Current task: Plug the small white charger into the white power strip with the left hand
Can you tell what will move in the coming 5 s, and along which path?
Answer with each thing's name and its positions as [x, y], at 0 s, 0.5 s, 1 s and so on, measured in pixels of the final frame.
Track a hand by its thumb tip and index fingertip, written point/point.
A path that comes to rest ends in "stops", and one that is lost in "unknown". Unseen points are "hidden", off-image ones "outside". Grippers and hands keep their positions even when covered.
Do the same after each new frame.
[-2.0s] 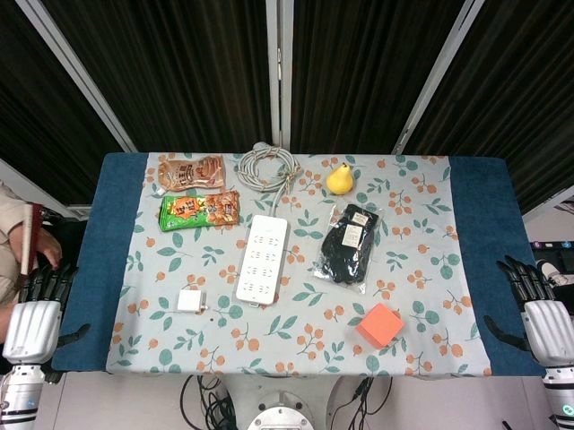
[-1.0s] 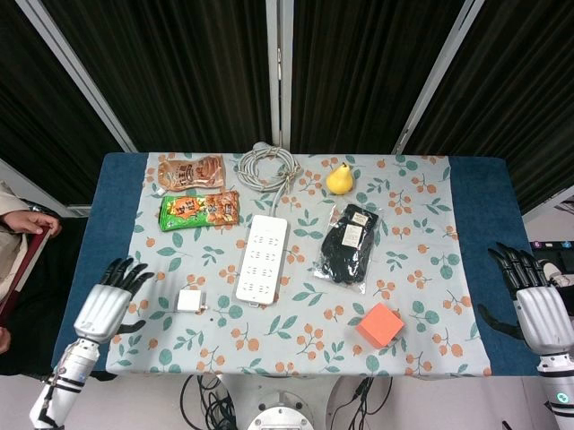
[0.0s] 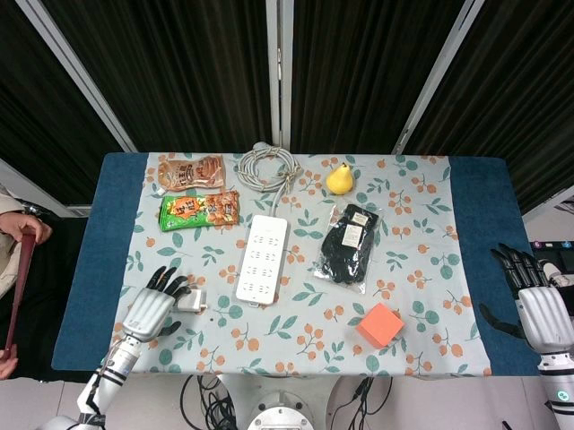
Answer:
small white charger: [190, 300] [190, 297] [189, 291] [188, 288] [189, 287] [186, 281] [183, 278] stops
dark red folding fan: [18, 294] [9, 314] [6, 314] [5, 297] [20, 292] [18, 288] [17, 282] [18, 281] [18, 282] [18, 283] hidden
left robot hand: [180, 322]/[190, 291] [181, 315]/[191, 288] [182, 303]/[189, 284] [183, 300]/[190, 279] [184, 296]/[188, 279] [178, 289]/[184, 273] [176, 285]/[184, 269] [177, 283]/[190, 263] [178, 285]/[192, 255] [180, 287]/[189, 254] [185, 285]/[189, 263]
right robot hand: [481, 305]/[491, 250] [483, 305]/[496, 251] [486, 305]/[499, 251] [486, 306]/[500, 252] [486, 307]/[500, 252] [487, 307]/[501, 253] [489, 308]/[504, 253] [490, 308]/[504, 254] [495, 305]/[509, 250] [499, 300]/[514, 244] [496, 301]/[512, 244]
human hand on the right: [20, 238]/[39, 240] [7, 253]/[16, 257] [4, 253]/[13, 258] [4, 249]/[21, 252] [22, 240]/[38, 245] [24, 237]/[40, 242] [25, 234]/[40, 239] [26, 234]/[41, 239] [25, 235]/[41, 240] [22, 239]/[37, 244] [15, 242]/[27, 249]
human hand on the left: [13, 348]/[16, 361] [7, 363]/[22, 372] [2, 372]/[17, 362] [3, 361]/[4, 369] [7, 341]/[18, 351] [17, 342]/[12, 356] [18, 333]/[16, 343] [19, 331]/[15, 341] [19, 331]/[15, 341] [20, 331]/[16, 340] outside

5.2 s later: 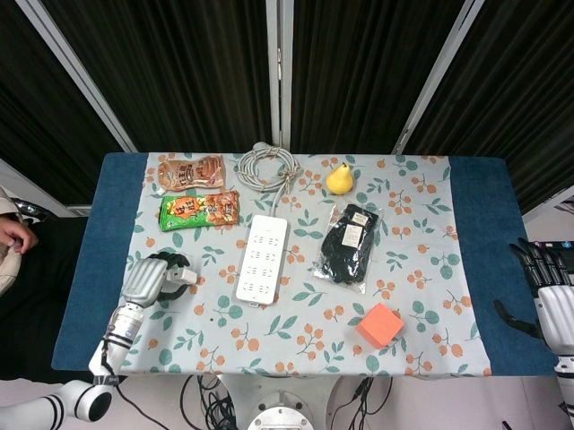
small white charger: [185, 276] [184, 276] [191, 268] [222, 249] [249, 242] [255, 245] [255, 246] [253, 248] [252, 250] stops
left robot hand: [187, 285]/[188, 266] [187, 284]/[189, 268] [193, 276]/[196, 261] [224, 258]/[231, 244] [251, 251]/[261, 239] [257, 254]/[267, 242] [257, 256]/[266, 243] [256, 257]/[264, 245] stops

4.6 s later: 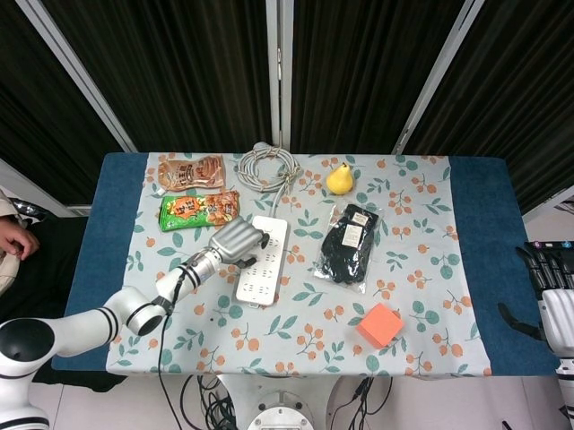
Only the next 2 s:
left robot hand: [255, 260]/[263, 248] [255, 261]/[263, 249] [254, 262]/[265, 246] [227, 252]/[239, 222] [200, 240]/[208, 201]

